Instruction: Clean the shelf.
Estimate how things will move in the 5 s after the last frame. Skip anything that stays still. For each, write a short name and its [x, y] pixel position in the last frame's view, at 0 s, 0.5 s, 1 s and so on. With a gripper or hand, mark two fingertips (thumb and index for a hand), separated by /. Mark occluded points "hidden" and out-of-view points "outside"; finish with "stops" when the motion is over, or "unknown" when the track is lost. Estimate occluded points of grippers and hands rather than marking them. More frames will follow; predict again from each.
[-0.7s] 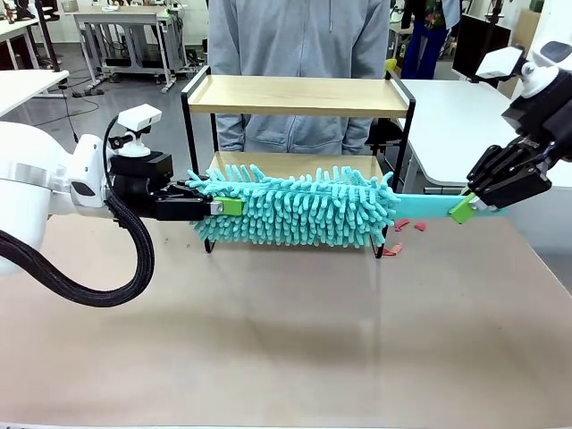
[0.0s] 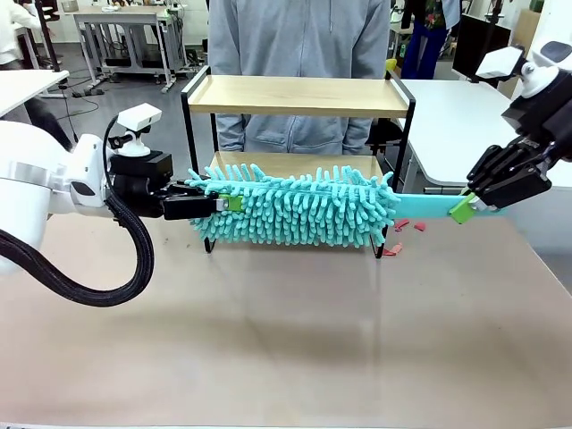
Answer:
turquoise microfiber duster: [326, 206] [326, 207] [326, 207] [326, 207] [321, 202] [213, 99] [110, 78] [51, 91] [55, 125] [69, 154] [71, 155]
robot's left gripper: [247, 204]/[249, 200] [247, 205]/[249, 201] [247, 205]/[249, 201] [247, 206]/[249, 202] [245, 204]/[248, 200] [162, 113]/[164, 112] [39, 65]/[37, 67] [4, 89]/outside [41, 138]/[35, 140] [54, 157]/[48, 159] [55, 157]/[49, 159]
robot's right gripper: [451, 215]/[453, 218] [450, 209]/[458, 220] [467, 173]/[478, 184] [539, 107]/[564, 108] [552, 107]/outside stops

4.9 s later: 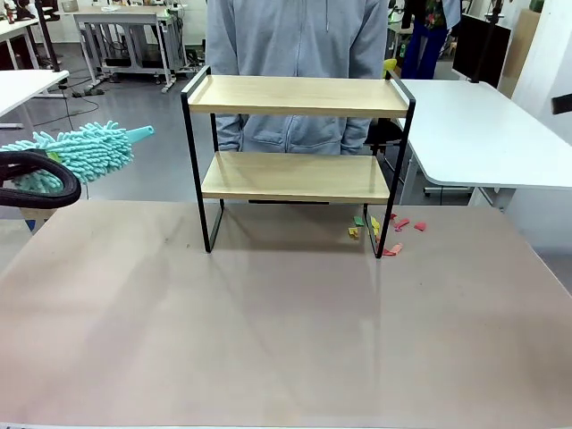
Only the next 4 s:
turquoise microfiber duster: [71, 156] [72, 154] [73, 152] [72, 149] [74, 147] [79, 147] [82, 147] hidden hidden
human hand: outside outside [124, 123]/[138, 142] [125, 120]/[138, 140] [128, 119]/[140, 139] [132, 119]/[145, 139] [150, 121]/[161, 139] [187, 126]/[195, 139] [224, 132]/[229, 139]
robot's left gripper: [55, 157]/[49, 159] [55, 157]/[49, 159] [56, 156]/[49, 158] [64, 150]/[32, 158] [34, 127]/[4, 142] outside outside stops

